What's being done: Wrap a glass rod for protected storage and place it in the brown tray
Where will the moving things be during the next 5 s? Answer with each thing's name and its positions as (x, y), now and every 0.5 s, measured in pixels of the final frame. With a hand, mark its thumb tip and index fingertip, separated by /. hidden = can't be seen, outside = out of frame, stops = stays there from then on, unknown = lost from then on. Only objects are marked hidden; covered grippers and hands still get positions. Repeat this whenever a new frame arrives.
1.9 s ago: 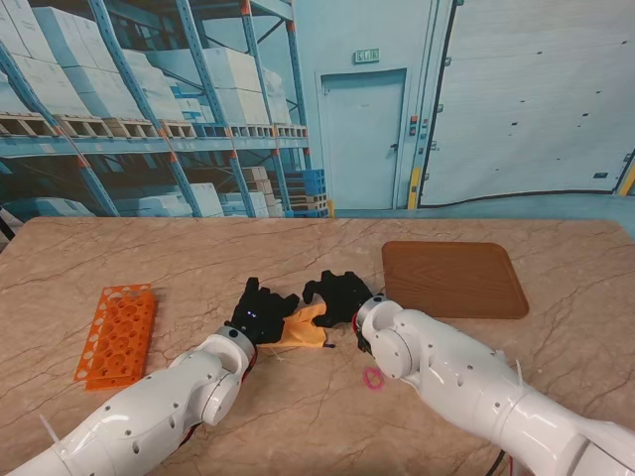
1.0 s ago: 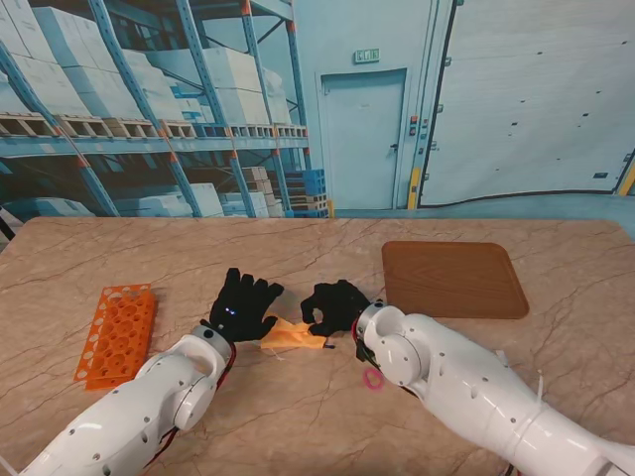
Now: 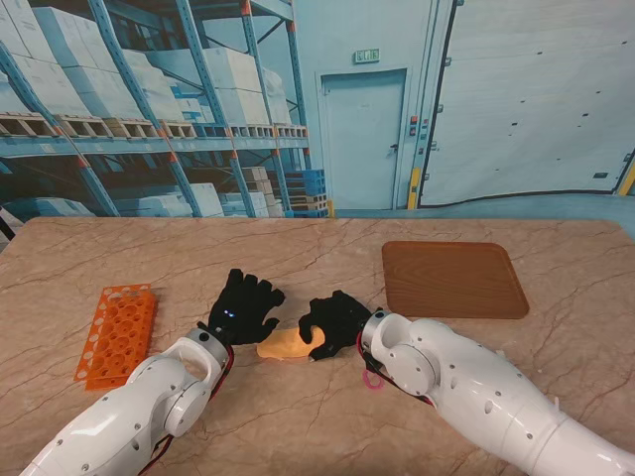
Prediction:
left robot hand: (276, 320)/(282, 297) (284, 337)/(294, 312) (281, 347)/(295, 324) (279, 348)/(294, 325) (278, 348)/(293, 325) (279, 348)/(294, 325) (279, 348)/(295, 325) (279, 348)/(296, 325) (282, 349)/(292, 323) (287, 350)/(285, 319) (300, 347)/(299, 316)
right robot hand: (312, 356)/(307, 340) (314, 344)/(309, 327) (321, 345)/(312, 323) (315, 337)/(310, 322) (316, 347)/(309, 323) (316, 339)/(307, 324) (313, 342)/(307, 326) (314, 348)/(307, 327) (315, 350)/(305, 329) (315, 347)/(303, 331) (321, 343)/(312, 330)

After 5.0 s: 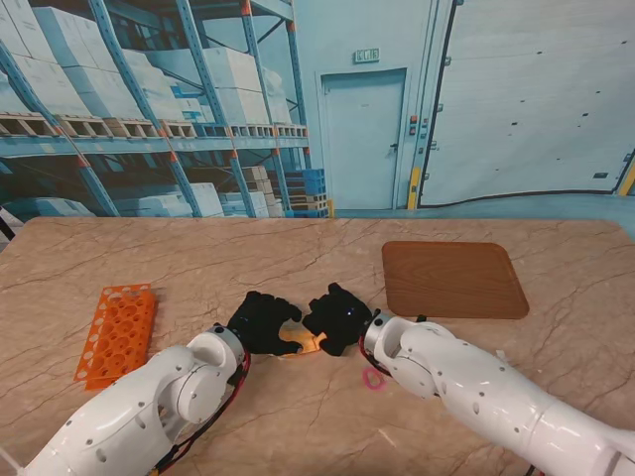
orange cloth: (297, 341) (297, 340) (299, 335) (301, 329) (303, 324) (306, 319) (308, 317) (310, 319) (313, 319) (315, 318) hidden
left robot hand: (300, 347)/(299, 316) (310, 352)/(306, 315) (311, 345)/(308, 313) (313, 339)/(311, 310) (315, 332)/(314, 308) (321, 325)/(316, 304) (327, 323)/(318, 302) (333, 329)/(322, 302) (338, 331)/(329, 300) (341, 324)/(330, 299) (339, 307)/(324, 298)
right robot hand: (321, 343)/(312, 330) (321, 341)/(311, 328) (321, 337)/(311, 323) (321, 332)/(311, 318) (322, 327)/(312, 312) (323, 319)/(313, 304) (325, 315)/(314, 300) (329, 317)/(317, 300) (336, 321)/(324, 299) (341, 323)/(328, 299) (346, 320)/(334, 298)

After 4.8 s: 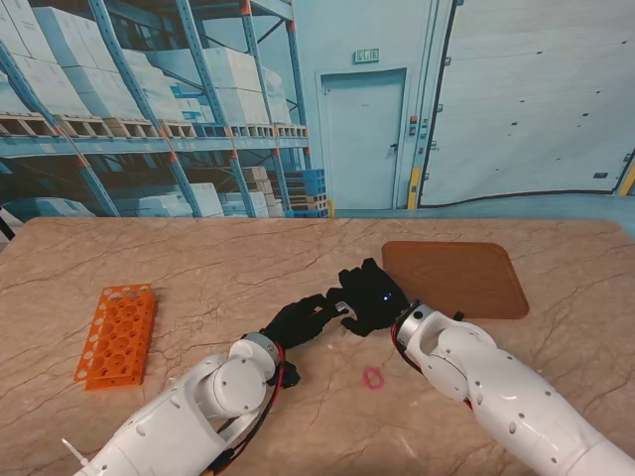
orange cloth: hidden (313, 318) (312, 312) (306, 309) (299, 307) stops
glass rod with blue tip: (314, 318) (312, 317) (312, 314) (306, 311) (300, 309) stops
left robot hand: (340, 309)/(325, 299) (335, 302)/(321, 297) (338, 314)/(328, 300) (332, 313)/(323, 298) (326, 312)/(315, 295) stops
right robot hand: (343, 321)/(330, 299) (350, 318)/(339, 295) (366, 316)/(357, 290) (374, 348)/(364, 318) (379, 376)/(363, 348) (378, 379)/(358, 354) (375, 377)/(355, 354) (378, 378)/(358, 359) (377, 374)/(365, 366) (379, 374)/(369, 369) (382, 377)/(371, 371)

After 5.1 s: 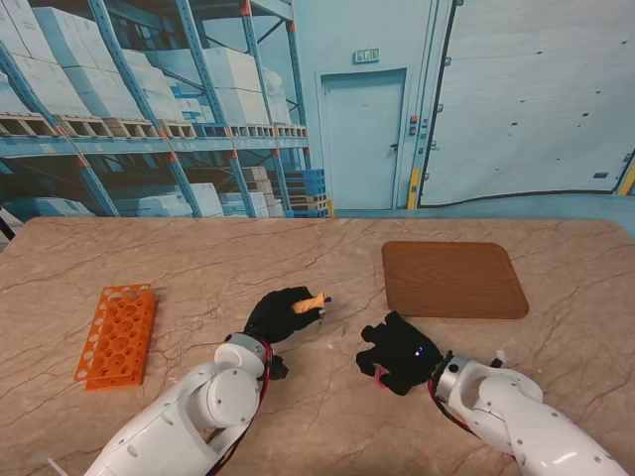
orange cloth: (297, 308) (299, 309) (308, 317) (310, 324) (311, 325) (312, 324) (314, 325) (316, 325) stops
glass rod with blue tip: (298, 310) (300, 311) (308, 319) (310, 325) (311, 326) hidden hidden (317, 327) stops
pink elastic band: (382, 377) (385, 373) (374, 340) (354, 326) (347, 326) (345, 325) (346, 323) stops
left robot hand: (322, 312)/(312, 296) (324, 314)/(314, 297) (334, 326)/(320, 304) (341, 339)/(324, 310) (344, 342)/(327, 310) (343, 335)/(327, 310) (343, 329)/(328, 312) (342, 326)/(330, 311) stops
right robot hand: (383, 378)/(371, 372) (386, 370)/(377, 364) (375, 337)/(371, 328) (357, 323)/(354, 314) (351, 324)/(349, 316) (347, 326)/(346, 317) (347, 325)/(346, 317) (352, 321)/(351, 313) stops

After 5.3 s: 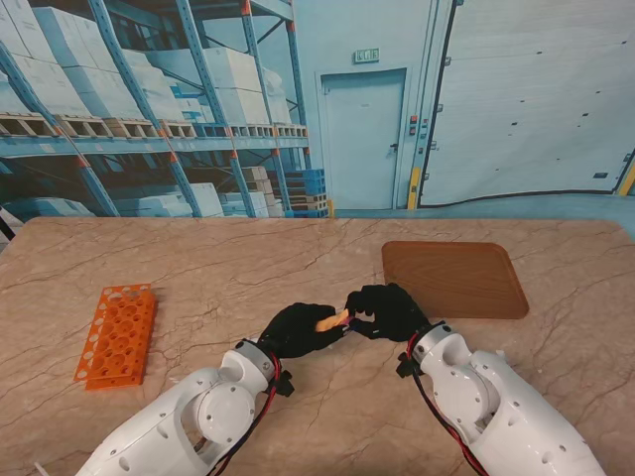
left robot hand: (346, 329)/(334, 311) (345, 326)/(333, 307) (342, 320)/(329, 301) (341, 317)/(327, 298) (343, 319)/(328, 300) (344, 320)/(329, 301) (347, 327)/(333, 306) (348, 331)/(335, 310) stops
right robot hand: (352, 323)/(350, 312) (347, 333)/(350, 317) (347, 338)/(350, 322) (352, 339)/(354, 324) (358, 339)/(358, 326) (363, 339)/(361, 328) (365, 332)/(363, 322) (362, 329)/(358, 320) (360, 325)/(355, 318) (362, 323)/(356, 316) (363, 320)/(356, 313)

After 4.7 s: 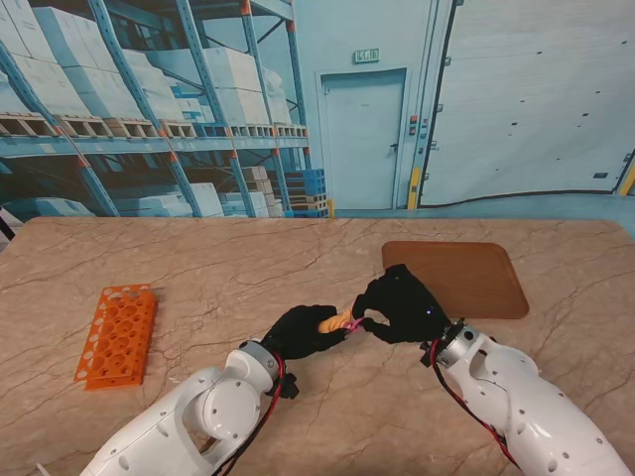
right robot hand: (364, 322)/(357, 315) (362, 318)/(355, 311) (360, 314)/(354, 307) (361, 314)/(355, 308) (362, 313)/(355, 307) (360, 311)/(352, 305) (358, 310)/(350, 303) (356, 310)/(349, 303) (351, 315)/(345, 305) (348, 318)/(342, 304) (344, 321)/(338, 304)

